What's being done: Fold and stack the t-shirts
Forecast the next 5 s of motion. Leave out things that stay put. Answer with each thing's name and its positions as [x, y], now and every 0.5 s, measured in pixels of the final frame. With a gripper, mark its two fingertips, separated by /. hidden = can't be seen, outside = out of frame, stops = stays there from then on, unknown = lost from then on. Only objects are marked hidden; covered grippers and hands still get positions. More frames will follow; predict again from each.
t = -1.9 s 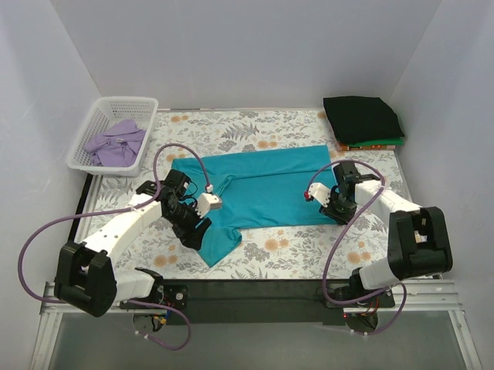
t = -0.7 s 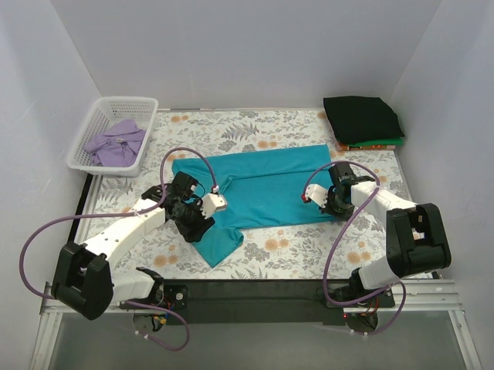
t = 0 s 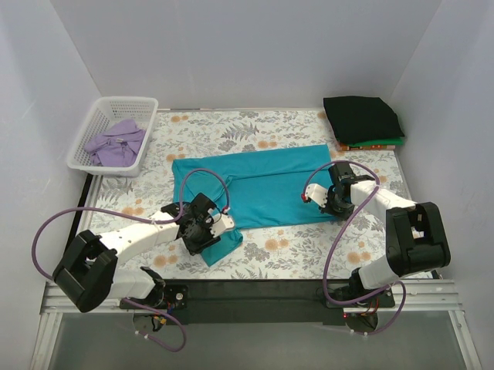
robot's left gripper: [196, 244]/[200, 252] [200, 253]/[201, 254] [194, 247]/[195, 249] [187, 200]/[188, 202] [186, 183]/[187, 184] [187, 186]/[188, 187] [181, 183]/[188, 186] [188, 209]/[194, 210] [182, 221]/[189, 222] [167, 179]/[174, 180] [202, 190]/[208, 191]
robot's right gripper: [341, 218]/[341, 218] [342, 218]/[342, 218] [348, 217]/[348, 217] [342, 183]/[342, 183] [333, 163]/[333, 163] [329, 165]/[329, 165] [326, 165]/[330, 157] [319, 184]/[321, 181] [326, 190]/[328, 186] [317, 200]/[319, 194] [316, 198]/[318, 195]

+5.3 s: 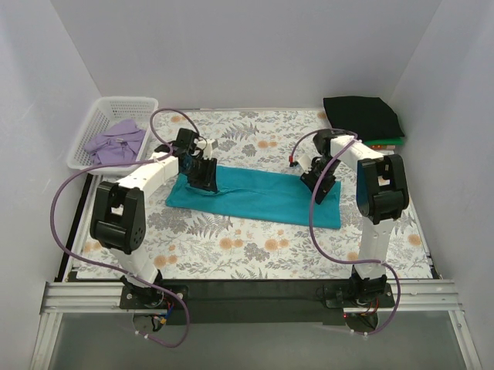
teal t-shirt: [255, 194] [256, 197] [256, 199] [256, 196] [261, 197] [257, 195] [253, 190] [254, 188] [261, 180] [266, 176] [266, 176]
robot's left gripper: [211, 190]/[217, 191] [218, 198]/[224, 199] [219, 178]/[226, 179] [217, 165]/[226, 165] [220, 183]/[223, 182] [227, 166]/[229, 166] [228, 167]/[230, 166] [228, 166]/[231, 165] [228, 167]/[231, 166] [226, 170]/[234, 170] [219, 184]/[224, 201]
robot's right gripper: [318, 203]/[320, 200] [319, 205]/[321, 202] [297, 234]/[298, 230] [277, 207]/[278, 205] [286, 223]/[286, 223] [247, 249]/[247, 249] [253, 164]/[254, 163] [251, 159]/[251, 159] [270, 148]/[270, 148] [264, 145]/[274, 146] [291, 173]/[300, 158]

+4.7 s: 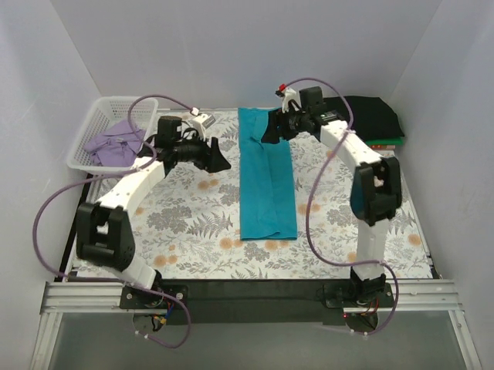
teal t-shirt: [266, 176] [266, 176] [266, 176] [266, 176] [267, 179] [266, 172] [266, 165] [266, 157] [266, 153] stops
robot's left gripper: [222, 161]/[231, 166] [226, 214]/[228, 230] [240, 241]/[239, 255] [246, 233]/[245, 246] [246, 237]/[246, 239] [247, 234]/[247, 236] [245, 192]/[245, 194] [244, 162]/[244, 163] [243, 155]/[244, 157] [245, 149]/[246, 151] [240, 140]/[244, 149]
robot's right gripper: [263, 141]/[275, 136] [295, 222]/[299, 205] [294, 245]/[293, 231] [292, 239]/[290, 231] [291, 235]/[291, 235] [291, 234]/[291, 234] [291, 196]/[291, 196] [288, 163]/[288, 163] [287, 157]/[287, 157] [289, 152]/[289, 152] [291, 156]/[295, 135]

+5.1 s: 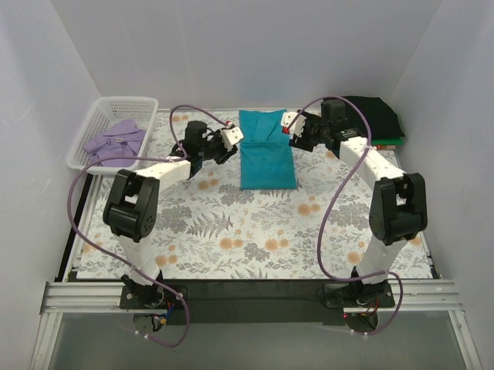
teal t-shirt: [266, 150] [266, 150] [266, 150] [266, 151] [265, 157] [261, 188] [259, 204] [256, 210] [254, 231] [254, 236] [254, 236]
robot's left gripper: [233, 145]/[237, 152] [243, 185]/[244, 194] [245, 186]/[246, 196] [246, 183]/[247, 189] [244, 186]/[244, 188] [238, 209]/[238, 210] [229, 199]/[230, 201] [230, 193]/[230, 194] [225, 220]/[226, 224] [244, 212]/[245, 222] [252, 218]/[252, 228]
robot's right gripper: [295, 142]/[300, 125] [294, 187]/[295, 178] [293, 188]/[292, 179] [291, 185]/[291, 183] [293, 185]/[293, 185] [296, 197]/[296, 197] [281, 192]/[281, 192] [278, 197]/[278, 197] [276, 230]/[276, 226] [260, 197]/[261, 196] [252, 208]/[252, 208]

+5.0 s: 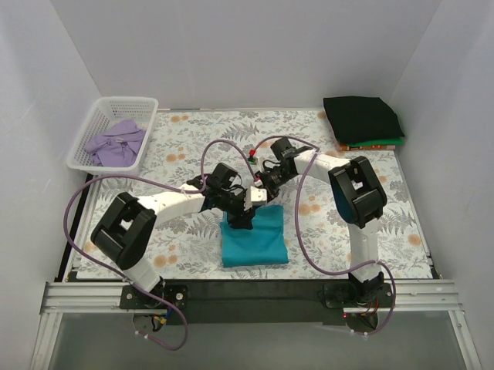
teal t-shirt: [254, 236] [254, 236] [255, 230] [255, 227] [255, 227] [253, 223] [253, 222] [253, 222] [255, 219] [253, 202] [252, 203]
robot's left gripper: [252, 218]/[253, 228] [253, 225]/[253, 227] [256, 202]/[256, 204] [255, 200]/[255, 202] [254, 199]/[255, 201] [254, 192]/[254, 194] [250, 166]/[254, 178] [241, 200]/[249, 203] [240, 206]/[249, 198] [240, 194]/[245, 189] [240, 221]/[249, 208]
robot's right gripper: [253, 208]/[253, 207] [251, 215]/[252, 215] [251, 218]/[252, 217] [249, 203]/[250, 203] [250, 208]/[251, 208] [251, 210]/[251, 210] [269, 162]/[279, 154] [266, 201]/[272, 199] [260, 193]/[269, 195] [259, 193]/[266, 194] [260, 214]/[268, 222]

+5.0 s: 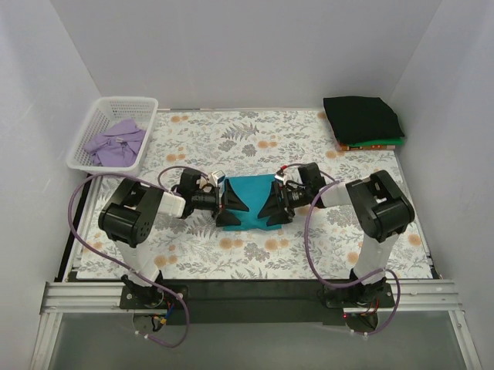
robot's left gripper: [240, 222]/[249, 209] [244, 203]/[250, 196] [247, 197]/[251, 187] [241, 197]/[246, 186] [239, 200]/[244, 189] [236, 217]/[244, 202] [235, 177]/[249, 181] [273, 215]/[275, 222] [276, 219]/[277, 225] [282, 222]/[282, 223] [283, 218]/[284, 220]
robot's right gripper: [258, 216]/[267, 222] [254, 209]/[259, 211] [240, 208]/[248, 216] [237, 210]/[244, 219] [245, 204]/[249, 210] [264, 215]/[270, 223] [277, 186]/[289, 185] [303, 193]/[319, 200] [301, 202]/[315, 214] [297, 202]/[309, 215] [291, 200]/[303, 213]

